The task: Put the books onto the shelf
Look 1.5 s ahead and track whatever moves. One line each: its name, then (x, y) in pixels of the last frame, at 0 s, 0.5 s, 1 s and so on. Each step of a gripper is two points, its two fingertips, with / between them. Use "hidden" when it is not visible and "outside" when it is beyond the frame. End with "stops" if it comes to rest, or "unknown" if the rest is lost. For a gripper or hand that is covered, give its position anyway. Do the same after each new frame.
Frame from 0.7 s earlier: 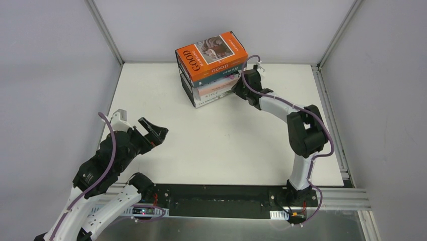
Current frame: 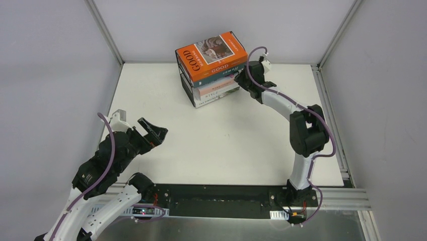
robot's left gripper: (150, 137)/(166, 129) (149, 138)/(165, 130) (157, 136)/(175, 128) (160, 131)/(178, 123)
robot's right gripper: (237, 77)/(242, 81) (239, 86)/(249, 93) (265, 100)/(282, 110) (281, 118)/(300, 129)

